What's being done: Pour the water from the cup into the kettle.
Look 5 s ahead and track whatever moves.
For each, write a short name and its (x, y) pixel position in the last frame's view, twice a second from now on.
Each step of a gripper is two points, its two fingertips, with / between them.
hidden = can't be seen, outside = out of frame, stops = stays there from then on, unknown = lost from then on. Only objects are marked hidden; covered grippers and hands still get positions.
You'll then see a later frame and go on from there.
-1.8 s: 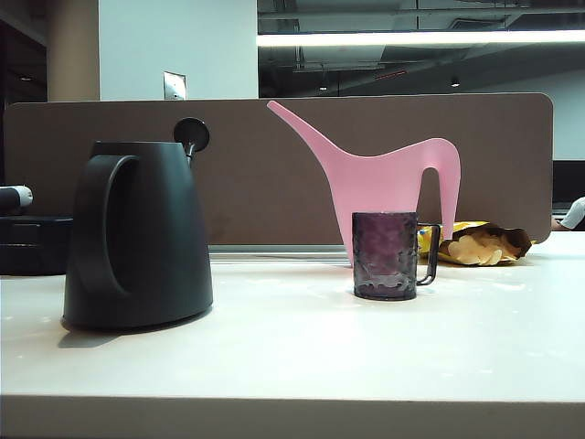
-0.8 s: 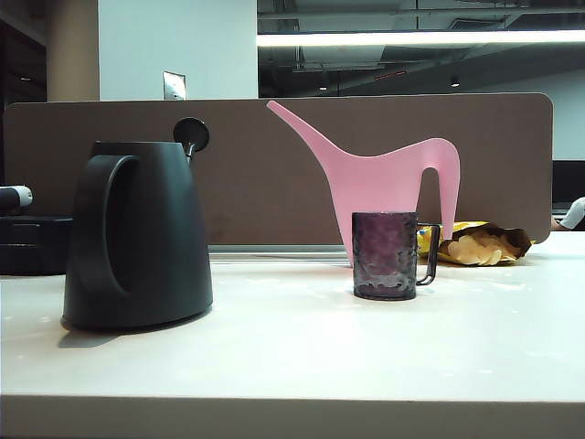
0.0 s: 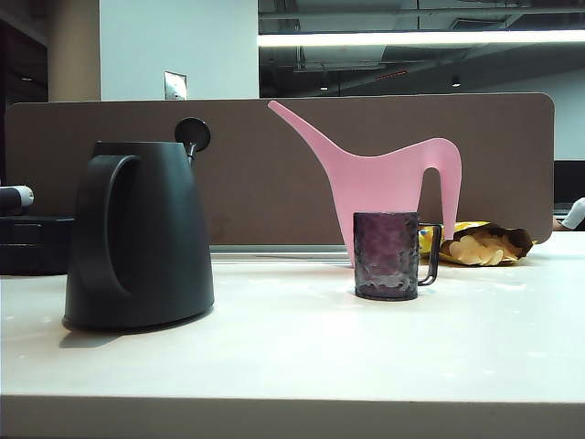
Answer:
dark textured glass cup: (389, 255) (389, 255) (389, 255) (389, 255) (389, 255) (389, 255) (390, 255) (401, 243) (399, 211) (377, 168) (319, 116)
robot's right gripper: outside outside (542, 105)/outside (477, 194)/(519, 213) (445, 241)/(484, 258) (434, 251)/(469, 264) (426, 254)/(452, 264) (438, 258)/(439, 258) (435, 239)/(436, 240) (422, 180)/(423, 180) (352, 119)/(353, 119)

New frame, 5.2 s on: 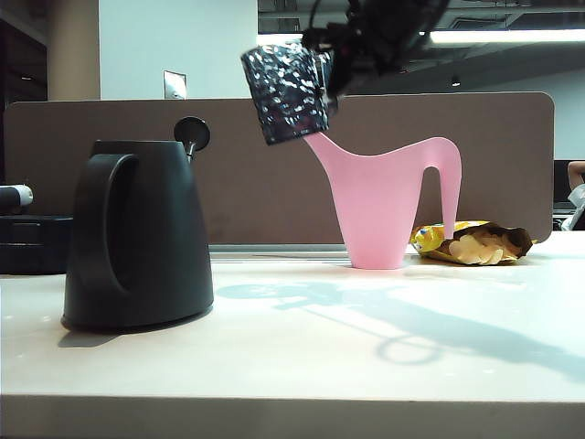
dark textured glass cup: (288, 92) (266, 87) (225, 79) (206, 64) (190, 85) (189, 85) (175, 95) (173, 97) (171, 89) (172, 90) (173, 95)
robot's right gripper: (331, 94)/(332, 94) (305, 76)/(307, 75) (265, 56)/(266, 55) (235, 31)/(236, 30) (204, 40)/(204, 38) (199, 36)/(199, 35) (179, 49)/(178, 48) (174, 47)/(174, 45) (173, 36)/(172, 34) (173, 38)/(172, 36) (173, 43)/(173, 41)

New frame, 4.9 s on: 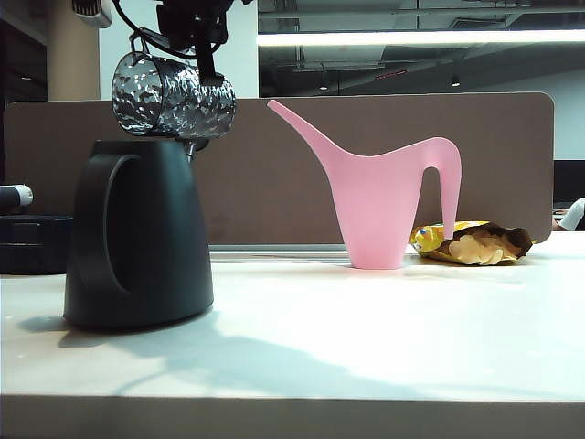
dark textured glass cup: (173, 94) (174, 97) (178, 94) (191, 83) (253, 16) (311, 16) (333, 82) (372, 146) (368, 203) (365, 228) (368, 245)
robot's right gripper: (173, 43)/(173, 41) (174, 48)/(174, 46) (181, 46)/(180, 44) (207, 38)/(207, 37) outside (354, 9)/(356, 9) (376, 90)/(377, 91) (416, 157)/(418, 157) (410, 218)/(411, 219) (405, 239)/(407, 240) (407, 253)/(408, 254)

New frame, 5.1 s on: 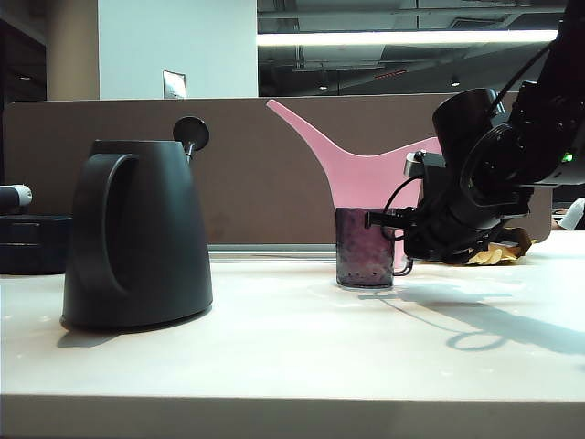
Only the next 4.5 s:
robot's right gripper: (410, 253)/(411, 254) (411, 259)/(413, 259) (411, 247)/(419, 248) (422, 233)/(430, 234) (467, 133)/(467, 133) outside outside outside outside outside

